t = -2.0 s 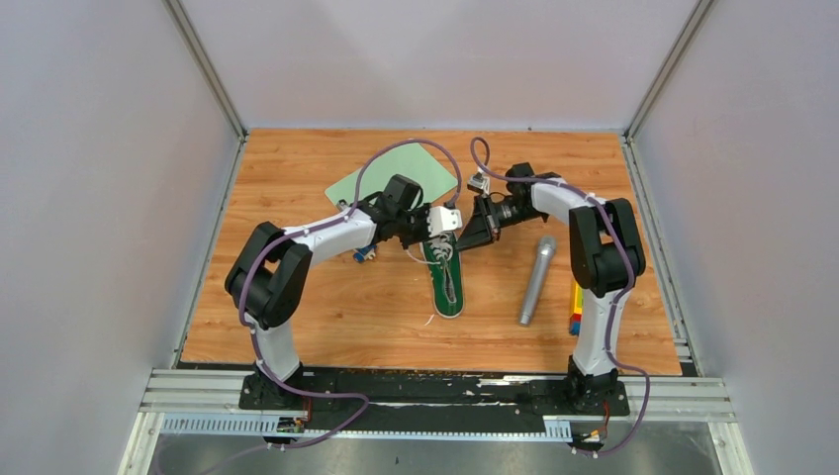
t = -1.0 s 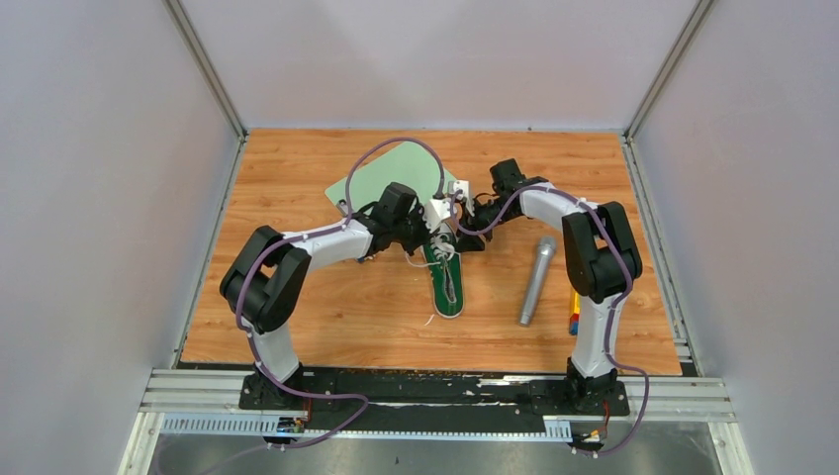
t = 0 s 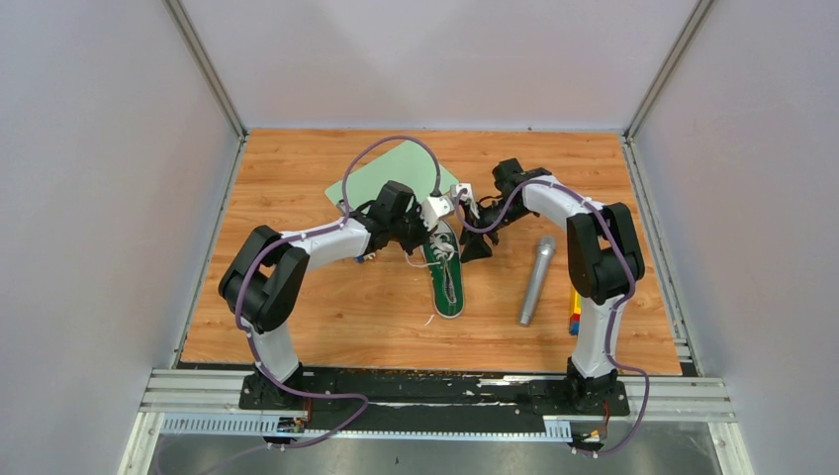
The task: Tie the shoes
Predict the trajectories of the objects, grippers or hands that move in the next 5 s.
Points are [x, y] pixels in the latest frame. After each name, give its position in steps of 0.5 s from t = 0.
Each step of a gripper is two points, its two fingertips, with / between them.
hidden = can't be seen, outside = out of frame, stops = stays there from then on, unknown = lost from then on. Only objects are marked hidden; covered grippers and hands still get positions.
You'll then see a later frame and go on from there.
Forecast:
white shoelace: [437, 253] [434, 253] [435, 253] [438, 252] [439, 250] [441, 247] [451, 247] [461, 257] [459, 257] [453, 259] [449, 259]
robot's left gripper: [429, 241]/[429, 241] [425, 246]/[425, 246] [425, 250]/[426, 251] [413, 222]/[424, 233] [431, 223]/[443, 227] [439, 235]/[439, 235] [386, 234]/[386, 234] [375, 256]/[375, 256] [393, 252]/[393, 252] [405, 255]/[405, 255] [401, 252]/[401, 252]
robot's right gripper: [460, 261]/[459, 245] [451, 256]/[450, 245] [454, 253]/[454, 251] [467, 263]/[467, 262] [468, 262]/[469, 261] [468, 258]/[469, 257] [532, 244]/[533, 243] [573, 275]/[574, 275] [540, 270]/[544, 268] [489, 264]/[491, 247] [467, 262]/[467, 252]

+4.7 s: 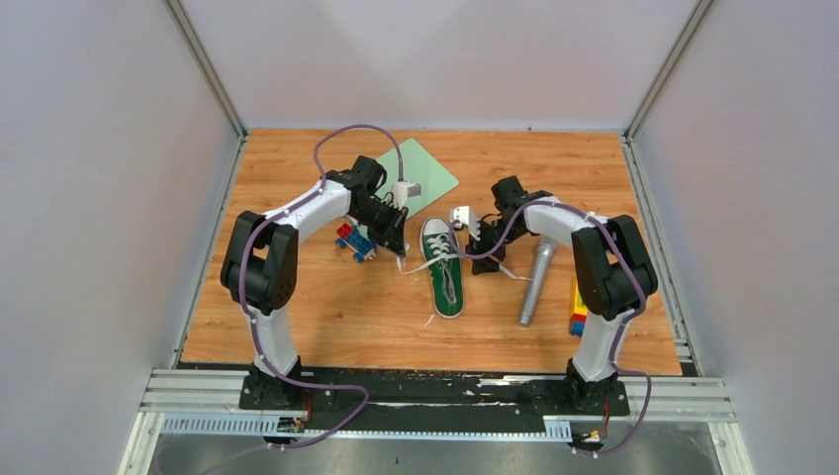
robot's left gripper: [404, 255]/[404, 255] [401, 252]/[401, 252] [405, 246]/[405, 246] [380, 239]/[380, 239] [400, 245]/[400, 245] [404, 242]/[404, 242] [404, 243]/[404, 243] [401, 244]/[405, 245] [392, 223]/[401, 237] [420, 236]/[422, 242] [436, 240]/[436, 240]
robot's right gripper: [474, 272]/[474, 256] [469, 260]/[469, 250] [463, 259]/[462, 248] [493, 265]/[493, 264] [467, 256]/[467, 243] [414, 264]/[411, 249] [406, 267]/[404, 254] [405, 266]/[405, 265] [423, 249]/[423, 249] [425, 246]/[425, 246] [439, 233]/[441, 227]

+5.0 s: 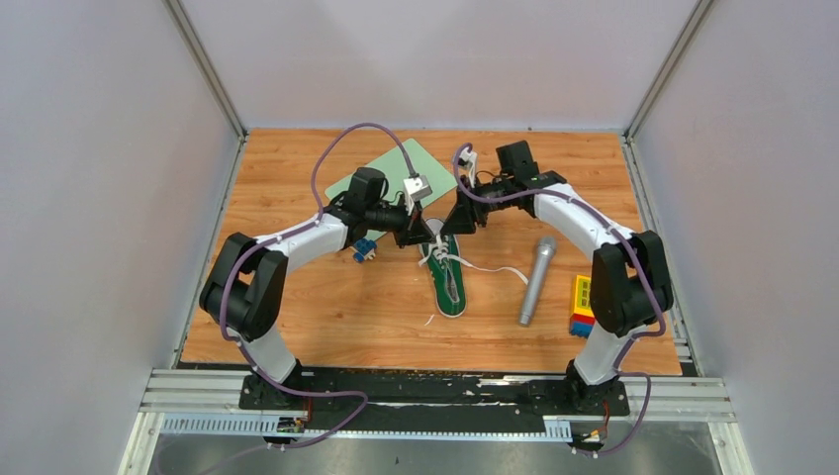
robot's left gripper: [437, 240]/[437, 240] [440, 243]/[440, 243] [441, 242]/[441, 242] [433, 236]/[439, 247] [429, 239]/[437, 252] [431, 246]/[437, 259] [441, 251]/[444, 256] stops
robot's right gripper: [440, 232]/[443, 226] [439, 237]/[441, 227] [438, 237]/[438, 236] [437, 230]/[437, 230] [438, 227]/[438, 227] [438, 223]/[438, 223] [442, 220]/[442, 220] [444, 220]/[445, 220] [456, 225]/[458, 222] [494, 269]/[502, 255] [508, 273]/[509, 269]

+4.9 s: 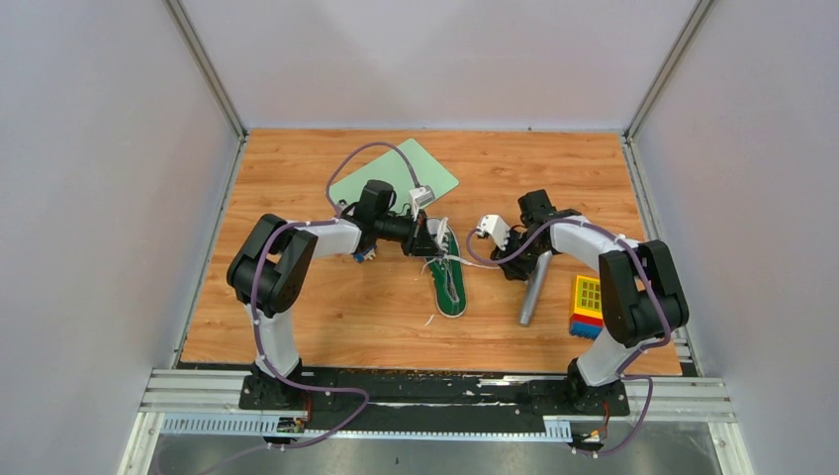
white shoelace: [459, 256] [456, 242] [448, 241] [445, 241] [445, 249] [446, 259] stops
robot's right gripper: [507, 278]/[511, 267] [489, 222]/[489, 221] [448, 221]/[449, 221] [444, 212]/[445, 211] [438, 240]/[438, 239] [445, 262]/[445, 261] [460, 281]/[460, 280] [475, 279]/[476, 270] [461, 253]/[464, 246] [449, 253]/[450, 249] [442, 258]/[441, 254]

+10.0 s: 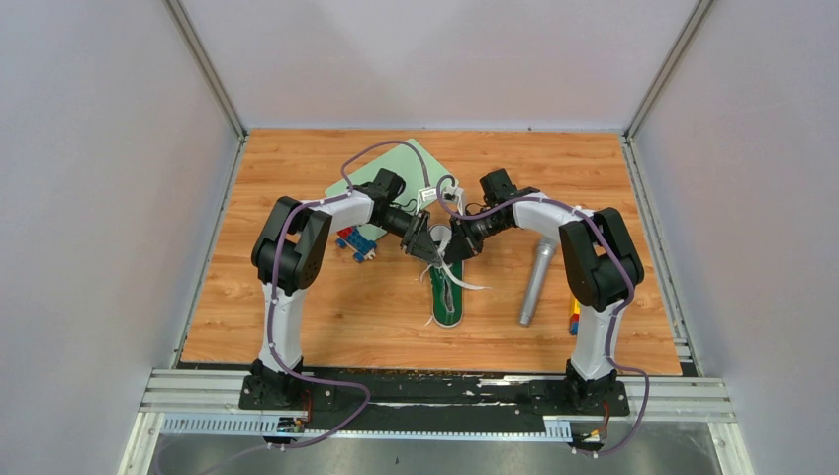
robot's right gripper: [443, 263]/[444, 262] [444, 262]/[444, 261] [446, 261]/[446, 260] [447, 256]/[448, 256] [446, 258]/[446, 257] [448, 258]/[451, 257] [464, 255]/[467, 254] [454, 256]/[457, 254] [447, 261]/[450, 259] [458, 252]/[462, 251] [452, 257]/[456, 256]

